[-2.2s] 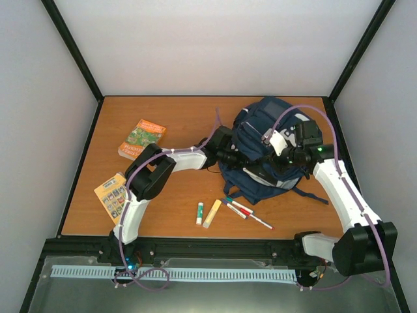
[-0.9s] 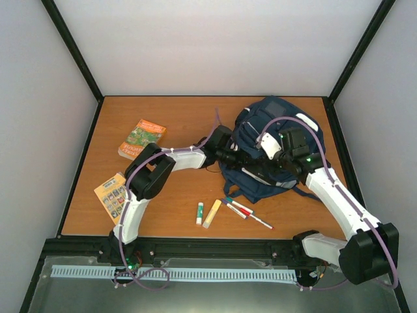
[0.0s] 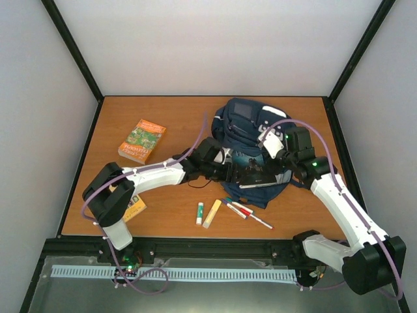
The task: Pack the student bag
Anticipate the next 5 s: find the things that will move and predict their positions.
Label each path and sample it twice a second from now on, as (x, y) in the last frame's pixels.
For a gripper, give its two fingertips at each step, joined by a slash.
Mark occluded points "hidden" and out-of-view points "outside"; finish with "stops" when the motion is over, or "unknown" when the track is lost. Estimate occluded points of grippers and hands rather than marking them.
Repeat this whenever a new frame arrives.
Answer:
robot's left gripper: (234, 177)/(245, 178) (246, 184)/(246, 184) (246, 194)/(246, 194) (241, 178)/(241, 178) (242, 167)/(242, 167) (242, 180)/(242, 180) (236, 176)/(236, 176) (237, 166)/(237, 166) (234, 163)/(234, 163) (246, 171)/(246, 171) (256, 191)/(256, 192)
robot's right gripper: (265, 153)/(265, 152) (261, 154)/(262, 153) (261, 153)/(262, 152) (260, 157)/(261, 156) stops

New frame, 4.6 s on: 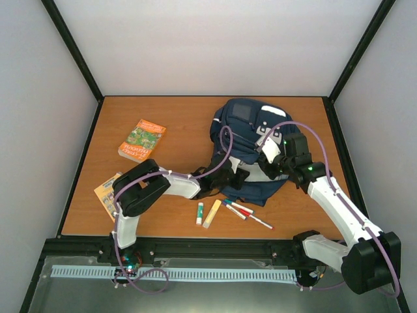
thin book with pink front and yellow back: (119, 199) (119, 199) (119, 199) (119, 199) (119, 199) (119, 199) (119, 199) (123, 196) (128, 192) (129, 191) (140, 187)
robot's left gripper: (249, 174)/(250, 174) (254, 196)/(254, 197) (229, 179)/(231, 181) (163, 154)/(182, 152) (126, 177)/(146, 162) (108, 198)/(123, 178) (108, 208)/(121, 187) (116, 196)/(129, 177) (109, 193)/(125, 174) (111, 199)/(126, 180) (129, 189)/(144, 171)
robot's right gripper: (259, 159)/(260, 158) (259, 159)/(260, 158) (256, 165)/(257, 164) (258, 176)/(260, 173) (248, 175)/(253, 161) (242, 180)/(247, 167) stops

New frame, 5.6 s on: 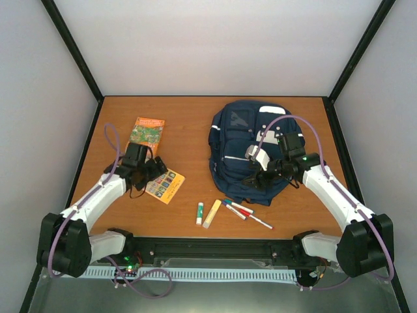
thin book with pink front and yellow back: (160, 182) (160, 182) (160, 182) (160, 182) (160, 182) (160, 182) (165, 187) (164, 194) (163, 191) (162, 187) (163, 178)
robot's left gripper: (148, 180)/(166, 168) (137, 175)/(158, 163) (139, 190)/(159, 177) (140, 199)/(159, 185) (141, 199)/(159, 185) (141, 197)/(159, 184) (140, 197)/(159, 184) (142, 194)/(160, 181) (154, 187)/(167, 177) (159, 183)/(165, 178) (160, 178)/(160, 178)
robot's right gripper: (242, 182)/(248, 168) (235, 177)/(241, 165) (184, 159)/(189, 150) (172, 168)/(178, 162) (172, 170)/(178, 165) (168, 174)/(173, 168) (176, 180)/(177, 179) (178, 193)/(178, 193) (176, 192)/(176, 192) (175, 192)/(175, 192) (181, 182)/(184, 180)

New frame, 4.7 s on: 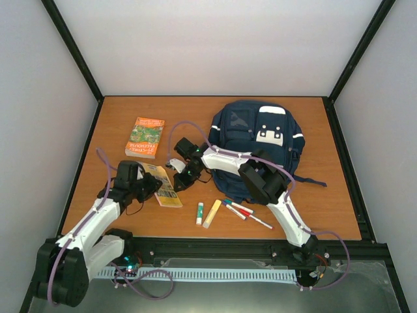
thin book with pink front and yellow back: (161, 185) (167, 173) (183, 170) (184, 171) (186, 173) (187, 174) (187, 174) (207, 148) (214, 147) (218, 148) (216, 149)
robot's left gripper: (160, 185)/(162, 183) (165, 172)/(166, 172) (182, 170)/(183, 171) (188, 172)/(188, 173) (188, 175)/(189, 175) (188, 175)/(189, 176) (188, 175)/(188, 175) (174, 163)/(186, 166) (174, 163)/(181, 150) (192, 157)/(195, 140) (204, 150)/(205, 135)
robot's right gripper: (175, 192)/(176, 191) (197, 145)/(204, 138) (218, 164)/(224, 150) (211, 164)/(213, 152) (204, 158)/(206, 153) (207, 154)/(208, 152) (208, 154)/(208, 154) (227, 137)/(227, 136) (241, 134)/(242, 134) (232, 143)/(232, 143) (226, 150)/(226, 149)

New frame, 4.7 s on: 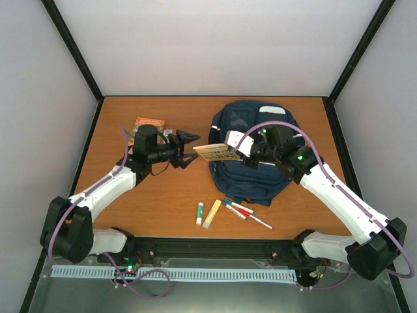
thin book with pink front and yellow back: (217, 152) (215, 147) (216, 143) (212, 151) (200, 174) (201, 178) (203, 183) (207, 185) (226, 177) (241, 172) (248, 164)
robot's left gripper: (198, 155)/(200, 137) (205, 147)/(206, 136) (206, 143)/(206, 142) (202, 146)/(202, 146) (190, 173)/(191, 173) (188, 182)/(188, 182) (189, 184)/(189, 184) (193, 184)/(194, 184) (218, 173)/(219, 173) (228, 172)/(229, 172) (240, 162)/(240, 161)
robot's right gripper: (230, 147)/(230, 147) (224, 153)/(224, 152) (225, 167)/(226, 158) (248, 183)/(251, 170) (255, 186)/(261, 171) (257, 192)/(261, 178) (258, 169)/(258, 168) (260, 139)/(261, 138) (259, 131)/(259, 130) (258, 139)/(259, 139) (258, 140)/(259, 140)

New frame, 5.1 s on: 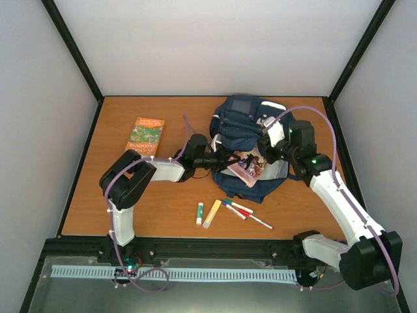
thin book with pink front and yellow back: (248, 163) (247, 156) (245, 154) (242, 156) (240, 158) (240, 158) (240, 156) (242, 148) (244, 143) stops
robot's left gripper: (240, 160)/(241, 160) (233, 156)/(234, 155) (232, 156)/(235, 153) (223, 160)/(233, 150) (215, 171)/(229, 163) (228, 176)/(231, 175) (229, 179)/(229, 179) (232, 167)/(232, 167) (239, 161)/(239, 161) (244, 157)/(244, 157) (235, 166)/(235, 165)

